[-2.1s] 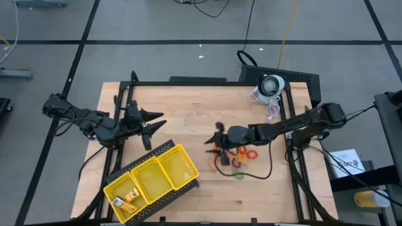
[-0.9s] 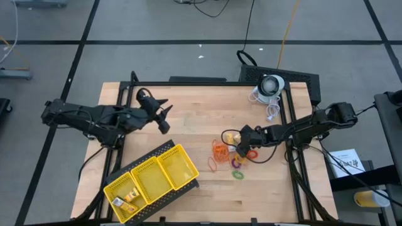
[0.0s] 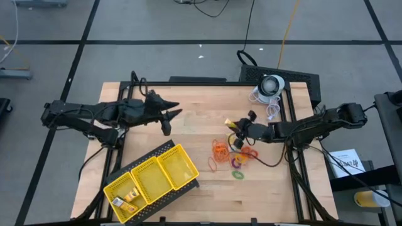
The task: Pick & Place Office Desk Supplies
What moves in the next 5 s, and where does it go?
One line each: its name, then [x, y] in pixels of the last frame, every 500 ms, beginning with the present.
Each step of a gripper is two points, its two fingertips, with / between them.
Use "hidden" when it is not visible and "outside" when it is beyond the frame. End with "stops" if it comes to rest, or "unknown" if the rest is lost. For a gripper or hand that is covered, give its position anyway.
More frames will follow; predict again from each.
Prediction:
yellow glue stick pack: [232, 126] [219, 122] [215, 119] [213, 117] [213, 116] [202, 117] [179, 131] [159, 161] [139, 190] [131, 199] [132, 196]
robot's left gripper: [179, 104]/[182, 109] [203, 112]/[207, 121] [207, 112]/[211, 120] [207, 113]/[210, 120] [207, 114]/[209, 117] [202, 110]/[203, 111] [160, 129]/[160, 131] [134, 152]/[133, 154] [132, 190]/[131, 191] [128, 190]/[129, 191] [128, 187]/[129, 191]
robot's right gripper: [230, 126]/[231, 123] [216, 123]/[218, 118] [211, 120]/[213, 116] [208, 117]/[210, 113] [208, 117]/[210, 113] [214, 120]/[218, 112] [224, 118]/[228, 110] stops

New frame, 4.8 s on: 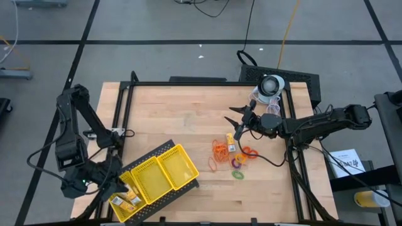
yellow glue stick pack: [231, 143] [231, 143] [231, 143] [231, 143] [231, 143] [231, 143] [231, 141] [231, 138] [231, 134] stops
robot's left gripper: [128, 188]/[128, 191] [128, 186]/[129, 192] [131, 172]/[129, 180] [142, 137]/[142, 145] [159, 134]/[157, 146] [163, 119]/[163, 129] [153, 113]/[153, 122] [157, 115]/[158, 123] stops
robot's right gripper: [225, 116]/[229, 108] [225, 116]/[229, 108] [225, 117]/[229, 109] [225, 117]/[229, 109] [224, 120]/[227, 112] [224, 123]/[226, 115] [223, 138]/[226, 130] [228, 157]/[231, 150] [233, 146]/[236, 140] [235, 136]/[238, 130] [235, 139]/[239, 129]

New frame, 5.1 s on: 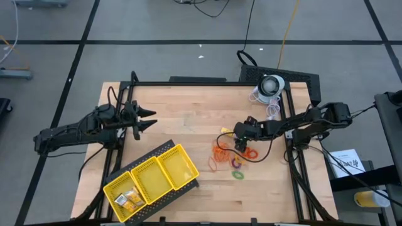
yellow glue stick pack: [230, 133] [230, 133] [229, 134] [221, 124] [214, 119] [211, 117] [210, 116] [210, 116] [210, 115] [210, 114] [202, 116]
robot's left gripper: [156, 114]/[158, 121] [156, 114]/[158, 121] [156, 114]/[158, 121] [156, 110]/[157, 117] [163, 110]/[162, 113] [181, 108]/[183, 112] [197, 108]/[200, 112] [204, 112]/[206, 116] [203, 110]/[206, 114] [204, 112]/[205, 114] [197, 110]/[198, 111]
robot's right gripper: [235, 139]/[239, 130] [236, 140]/[239, 133] [233, 138]/[235, 133] [224, 130]/[226, 125] [217, 123]/[219, 117] [212, 119]/[214, 113] stops

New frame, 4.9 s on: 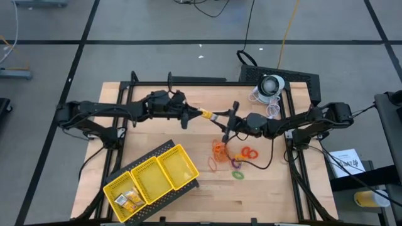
yellow glue stick pack: [208, 114] [180, 125] [141, 149] [125, 158] [123, 174] [119, 182] [118, 188] [119, 190] stops
robot's left gripper: [201, 111]/[202, 112] [176, 109]/[176, 110] [134, 145]/[133, 146] [121, 151]/[121, 152] [123, 165]/[122, 165] [117, 173]/[118, 174] [118, 183]/[118, 185] [120, 181]/[121, 183] [122, 184]/[124, 188] [134, 164]/[132, 169] [142, 127]/[142, 135]

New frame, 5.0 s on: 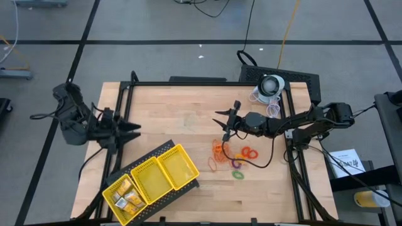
red spiral hair tie: [246, 151] [246, 151] [246, 151] [246, 151] [246, 151] [246, 151] [246, 151] [248, 149] [247, 148] [239, 144] [227, 137]
robot's left gripper: [142, 127]/[142, 135] [149, 113]/[150, 123] [147, 101]/[151, 110] [152, 115]/[154, 122] [157, 131]/[156, 135] stops
robot's right gripper: [213, 118]/[215, 112] [213, 118]/[215, 113] [213, 118]/[215, 112] [212, 122]/[213, 116] [217, 125]/[218, 119] [224, 145]/[224, 139] [249, 153]/[250, 148] [248, 150]/[251, 146] [248, 144]/[250, 141] [238, 140]/[238, 139] [225, 136]/[225, 136]

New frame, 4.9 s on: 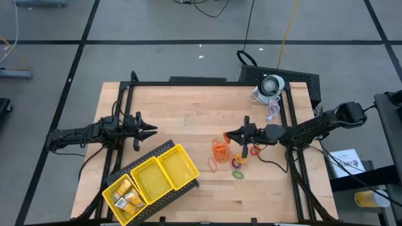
red spiral hair tie: [227, 137] [226, 137] [220, 133] [205, 129] [193, 128] [186, 126] [187, 126] [188, 128] stops
robot's left gripper: [157, 129]/[157, 132] [157, 129]/[157, 132] [156, 126]/[156, 130] [150, 114]/[150, 118] [163, 109]/[164, 120] [189, 118]/[188, 130] [191, 120]/[191, 128] [188, 124]/[188, 125] [188, 119]/[188, 127] [187, 116]/[188, 126] [189, 120]/[189, 130]
robot's right gripper: [225, 134]/[225, 134] [223, 139]/[223, 138] [220, 128]/[220, 127] [203, 125]/[203, 124] [186, 123]/[185, 123] [183, 123]/[183, 122] [183, 124]/[183, 123] [184, 128]/[184, 128] stops

